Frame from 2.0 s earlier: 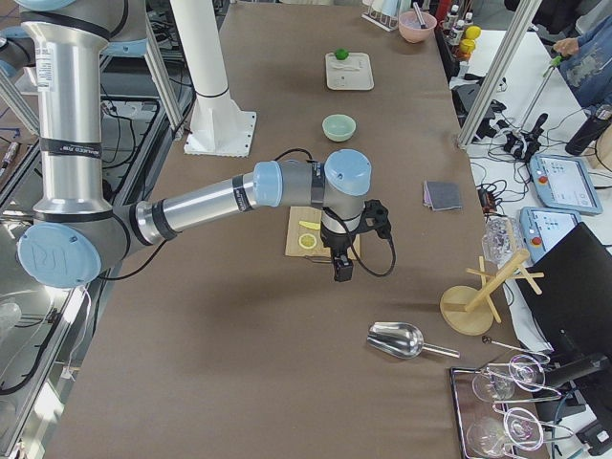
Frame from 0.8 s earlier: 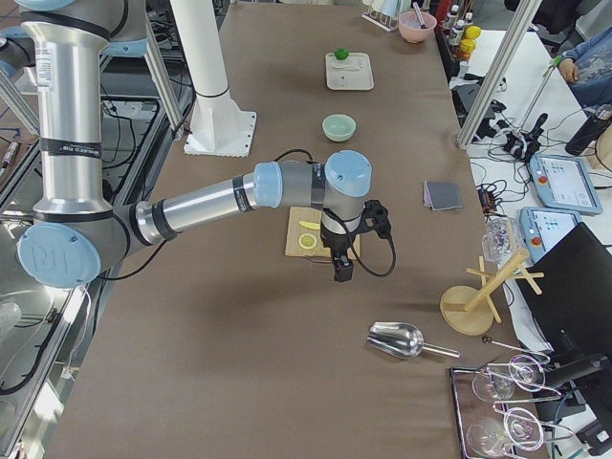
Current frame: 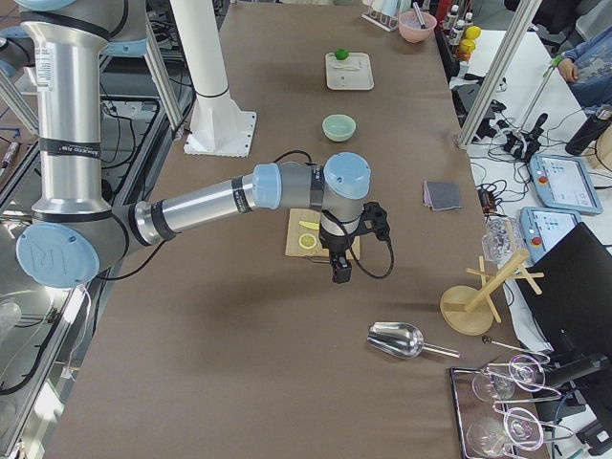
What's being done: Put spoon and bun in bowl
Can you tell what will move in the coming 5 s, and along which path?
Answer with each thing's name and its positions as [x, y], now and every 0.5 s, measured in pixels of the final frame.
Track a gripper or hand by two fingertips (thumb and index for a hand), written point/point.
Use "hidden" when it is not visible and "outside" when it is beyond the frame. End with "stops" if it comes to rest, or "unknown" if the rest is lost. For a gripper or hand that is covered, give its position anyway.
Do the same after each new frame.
white spoon: [346, 67] [346, 67] [346, 67] [346, 67] [346, 67] [346, 67] [346, 67] [346, 67] [348, 74] [351, 83] [354, 94]
person's hand: [577, 71]/[575, 81] [577, 71]/[576, 81] [584, 71]/[582, 83] [590, 72]/[587, 85] stops
robot's left gripper: outside outside outside outside/[347, 4] [352, 23]/[350, 31] [354, 47]/[353, 55] [351, 60]/[350, 67] [349, 64]/[348, 68] [349, 67]/[349, 69] [359, 75]/[359, 76] [357, 97]/[357, 98]
robot's right gripper: [327, 248]/[337, 279] [326, 249]/[336, 280] [327, 247]/[338, 277] [332, 232]/[342, 260] [331, 209]/[337, 235] [322, 193]/[326, 217] [319, 191]/[322, 214] [319, 191]/[322, 214] [319, 189]/[322, 212] [323, 180]/[326, 203] [323, 179]/[327, 200]

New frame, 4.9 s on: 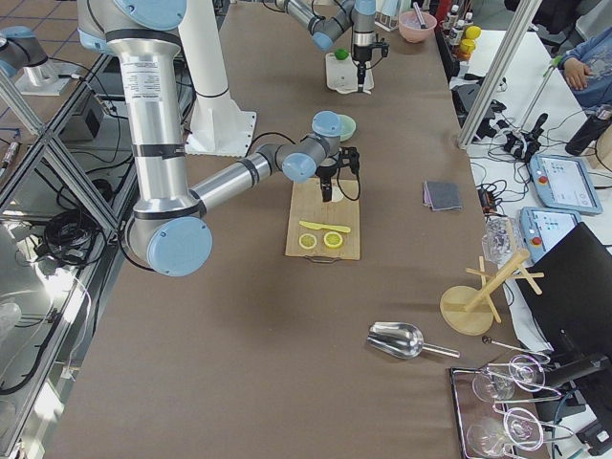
white spoon: [354, 91] [355, 107] [356, 118] [356, 118] [353, 123] [350, 127] stops
white bun: [336, 194] [336, 194] [336, 194] [336, 194] [336, 194] [336, 185] [337, 147] [337, 121] [333, 125] stops
robot's left gripper: [358, 92]/[358, 93] [358, 112]/[358, 114] [359, 117]/[359, 119] [359, 118]/[359, 119] [360, 115]/[359, 120] [361, 111]/[360, 118] [361, 83]/[358, 89] [361, 58]/[357, 65] [361, 56]/[356, 62] [366, 38]/[362, 46] [367, 3]/[362, 12]
robot's right gripper: [323, 179]/[326, 200] [325, 180]/[329, 200] [325, 181]/[329, 200] [330, 183]/[335, 200] [334, 186]/[338, 201] [336, 186]/[337, 189] [340, 142]/[340, 144] [341, 114]/[340, 116] [343, 114]/[342, 125] [346, 135]/[347, 155] [358, 185]/[365, 208]

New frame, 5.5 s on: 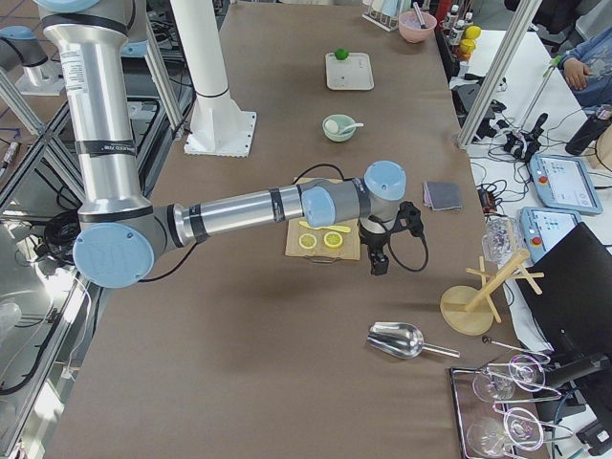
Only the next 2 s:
robot's right gripper: [364, 242]/[374, 270] [362, 274]/[373, 306] stops

